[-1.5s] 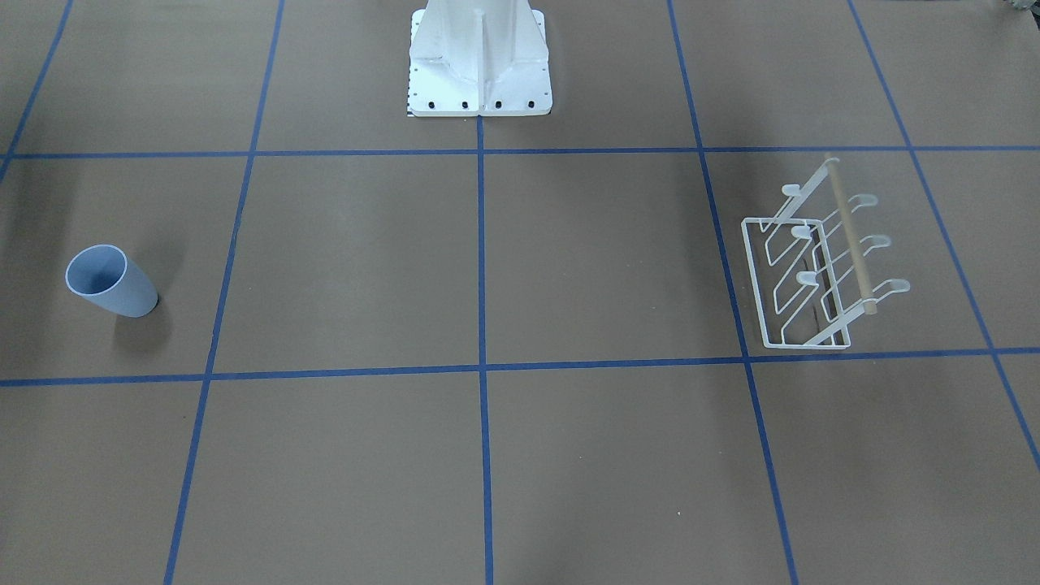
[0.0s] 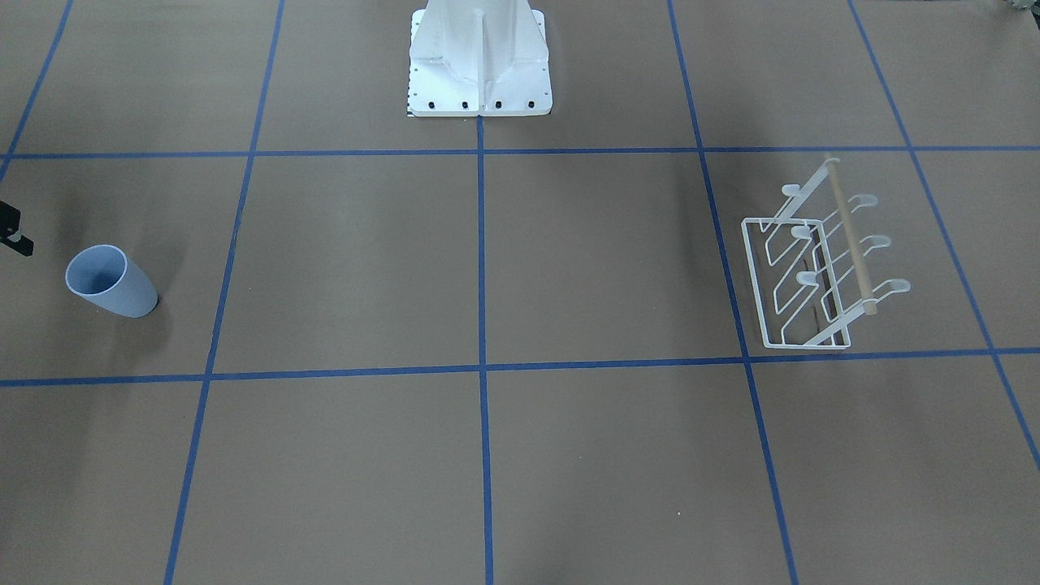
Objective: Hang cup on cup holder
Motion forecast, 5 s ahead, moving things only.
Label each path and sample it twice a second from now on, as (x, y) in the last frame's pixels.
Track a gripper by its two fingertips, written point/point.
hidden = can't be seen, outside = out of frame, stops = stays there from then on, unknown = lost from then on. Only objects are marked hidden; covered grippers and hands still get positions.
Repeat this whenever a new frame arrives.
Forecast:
light blue cup: (112, 281) (112, 281) (112, 281) (112, 276) (111, 267) (111, 258) (124, 244) (152, 225) (179, 206) (216, 168) (265, 109)
robot's left gripper: outside outside outside outside outside outside outside outside outside/(1028, 197) (1006, 212)/(986, 179) (852, 193)/(850, 151)
robot's right gripper: (38, 248)/outside (66, 254)/(6, 273) (97, 264)/(39, 279) (111, 266)/(58, 279) (109, 279)/(81, 286) (94, 272)/(91, 273) (92, 239)/(89, 240) (115, 227)/(113, 229) (159, 214)/(157, 216) (189, 187)/(188, 190) (229, 139)/(229, 142)

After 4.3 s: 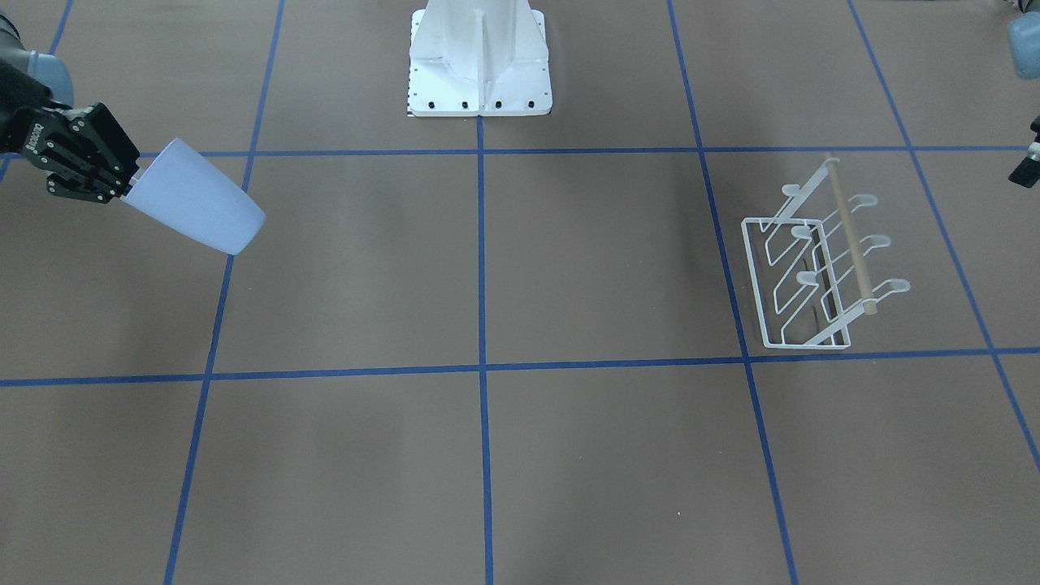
light blue cup: (193, 197) (242, 138) (290, 78) (327, 34) hidden hidden hidden hidden hidden hidden hidden
robot's left gripper: outside/(1012, 186) (943, 206)/(936, 168) (747, 167)/(742, 123) (607, 108)/(590, 57) (541, 48)/outside outside outside outside outside outside outside
robot's right gripper: (179, 202)/(178, 204) (202, 167)/(202, 169) (262, 105)/(262, 109) (330, 40)/(330, 43) (361, 15)/(361, 19) outside outside outside outside stops

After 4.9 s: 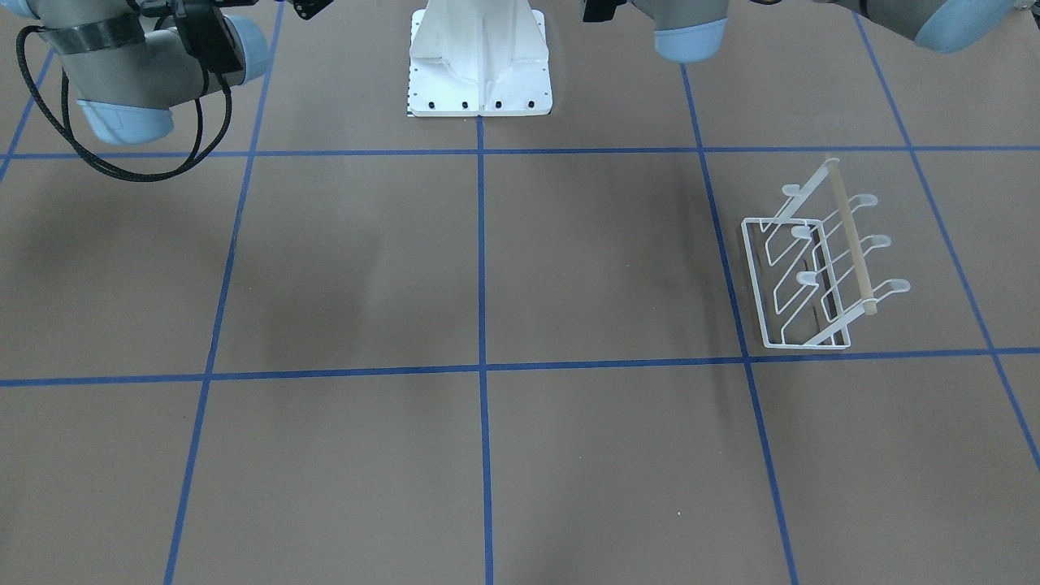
light blue cup: hidden hidden hidden hidden hidden hidden (608, 132) (701, 162) (835, 207) (829, 225) (826, 242)
robot's left gripper: outside outside outside outside outside (509, 57)/(482, 6) (635, 120)/(596, 82) (798, 164)/(744, 145) (885, 187)/(819, 186) (873, 206)/(812, 209) (867, 235)/(809, 238)
robot's right gripper: outside outside outside outside/(373, 5) (269, 30)/(283, 95) (132, 140)/(128, 203) outside outside outside outside outside

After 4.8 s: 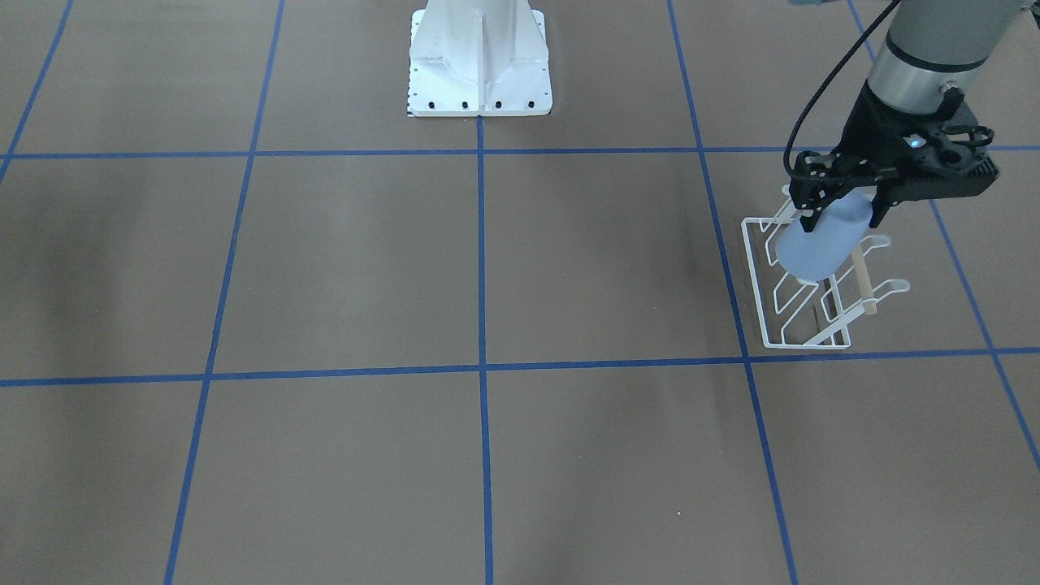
light blue cup: (825, 236) (827, 253) (828, 270) (828, 279) (827, 280) (825, 282) (805, 289) (788, 296) stops
robot's left gripper: (866, 224)/(808, 227) (868, 249)/(810, 252) (870, 265)/(813, 269) (873, 267)/(815, 271) (868, 268)/(812, 273) (865, 274)/(810, 279) (875, 270)/(802, 274) (954, 279)/(872, 270) outside outside outside

